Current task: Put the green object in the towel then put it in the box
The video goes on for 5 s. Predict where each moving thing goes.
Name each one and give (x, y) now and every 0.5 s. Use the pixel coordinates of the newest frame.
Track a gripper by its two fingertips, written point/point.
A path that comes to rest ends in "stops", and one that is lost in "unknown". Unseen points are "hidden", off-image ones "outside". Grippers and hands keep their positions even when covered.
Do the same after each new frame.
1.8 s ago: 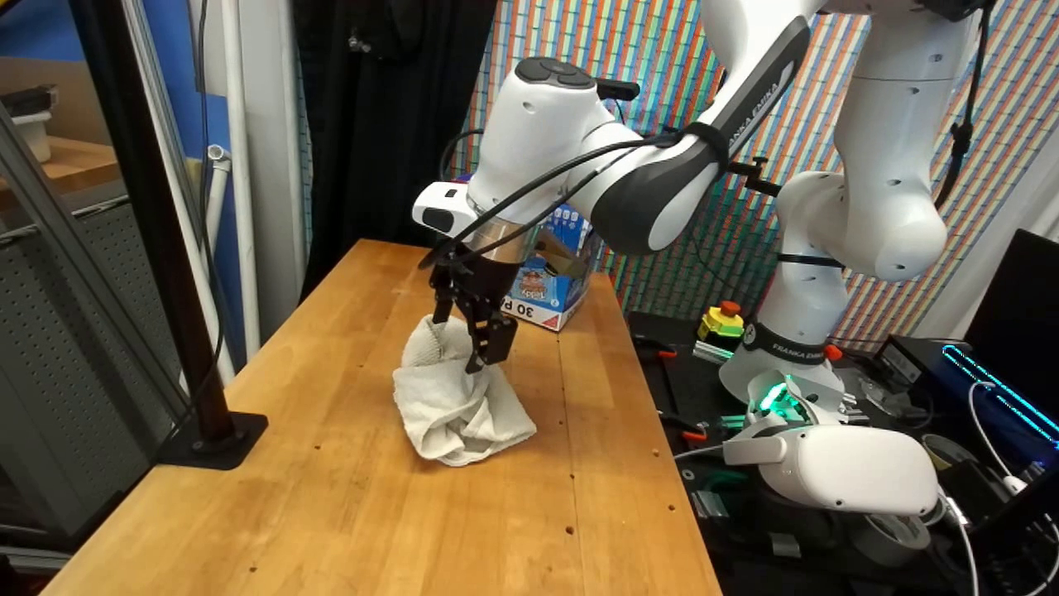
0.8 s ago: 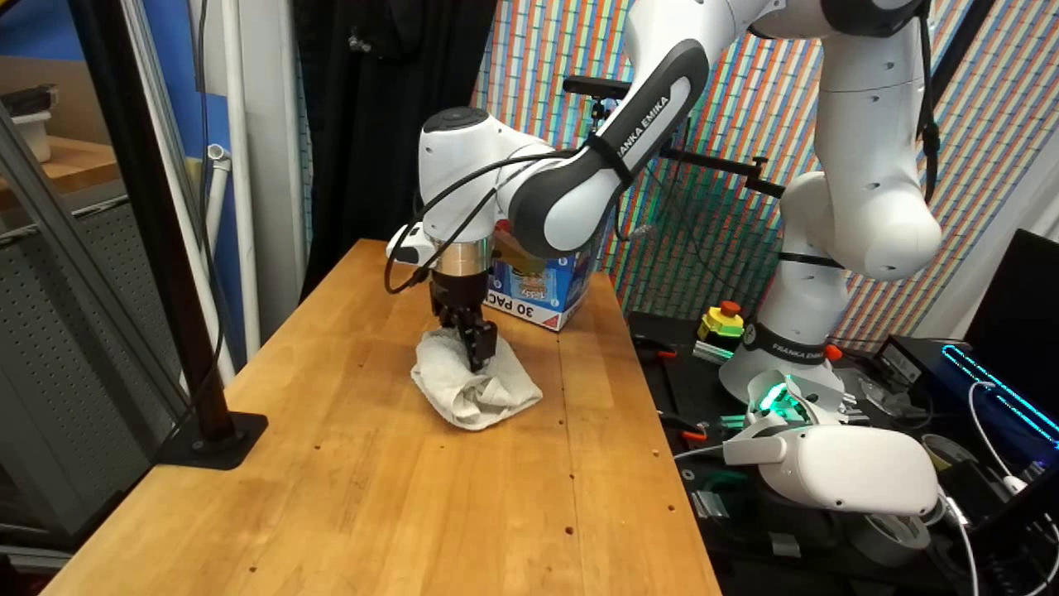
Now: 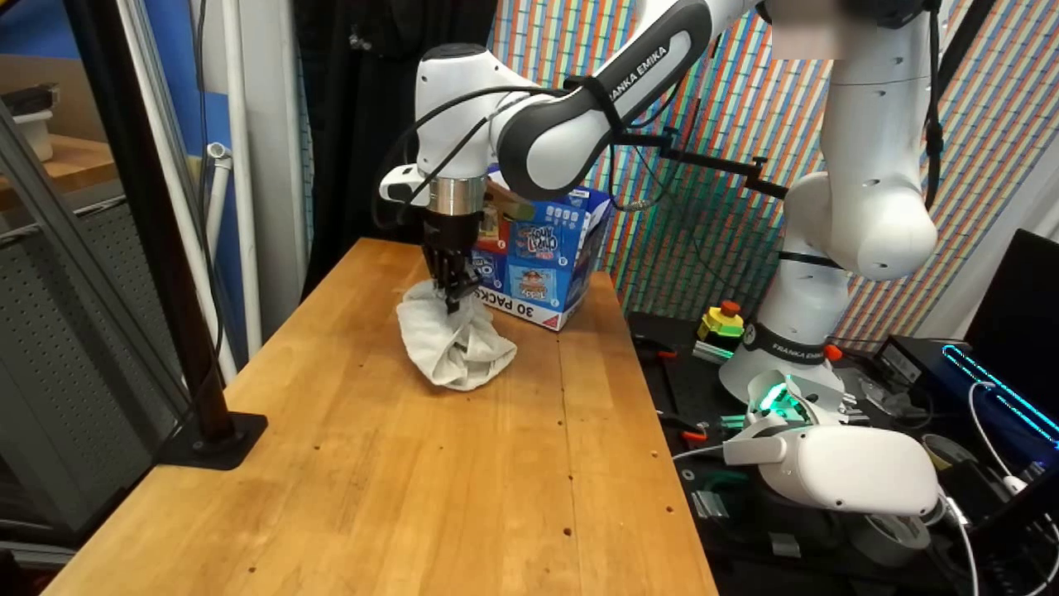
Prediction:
white towel: (452, 336) (458, 337) (463, 344) (470, 360) (471, 364) (464, 358) (458, 354) stops
gripper: (448, 307)/(451, 310) (462, 302)/(465, 305) (472, 319)/(476, 322) (481, 345)/(485, 347) (485, 363)/(489, 365) (473, 357)/(479, 360) (442, 290)/(471, 305) (428, 239)/(470, 260) (443, 295)/(488, 315) (437, 323)/(482, 344) (418, 309)/(463, 333)

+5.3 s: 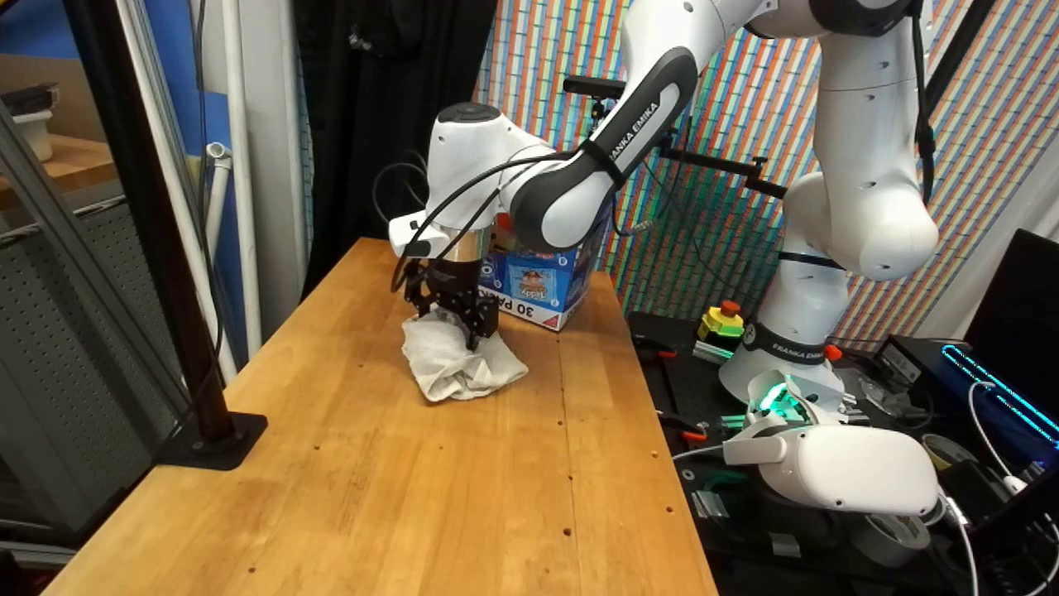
white towel: (458, 354) (458, 354) (456, 354) (455, 351) (450, 335) (450, 287) (473, 215) (497, 143) (509, 125) (511, 154) (514, 184)
gripper: (426, 327)/(471, 348) (428, 338)/(474, 355) (436, 345)/(466, 355) (449, 347)/(463, 351) (448, 337)/(461, 341) (439, 283)/(452, 288) (457, 209)/(469, 216) (491, 137)/(499, 144) (516, 133)/(524, 141) (524, 193)/(534, 201) (513, 215)/(524, 222)

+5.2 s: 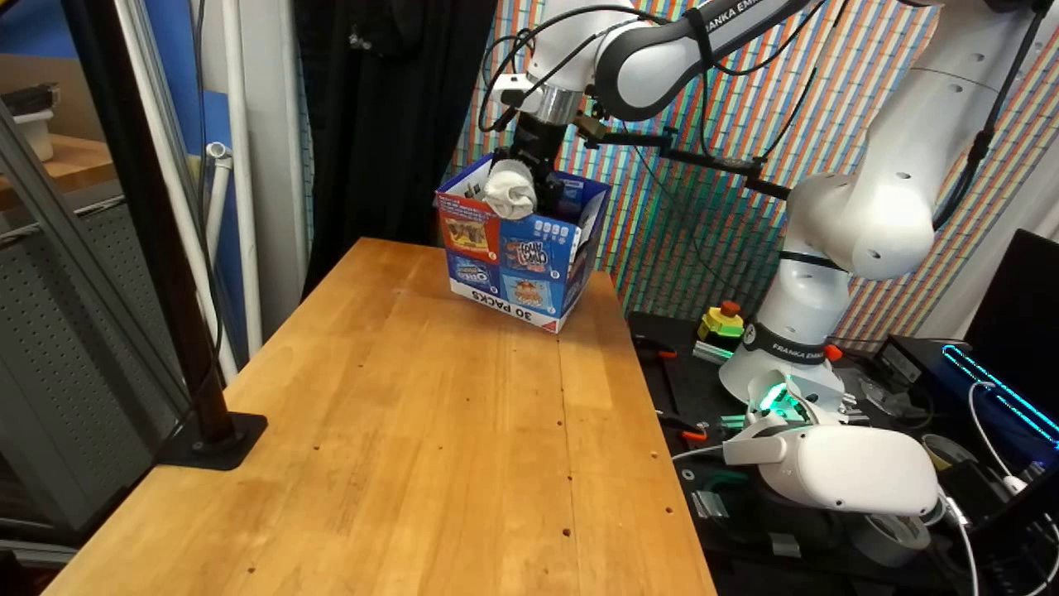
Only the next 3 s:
gripper: (508, 212)/(519, 219) (504, 184)/(513, 192) (510, 205)/(520, 211) (511, 223)/(521, 229) (521, 260)/(532, 264) (512, 245)/(532, 256) (499, 159)/(531, 186)

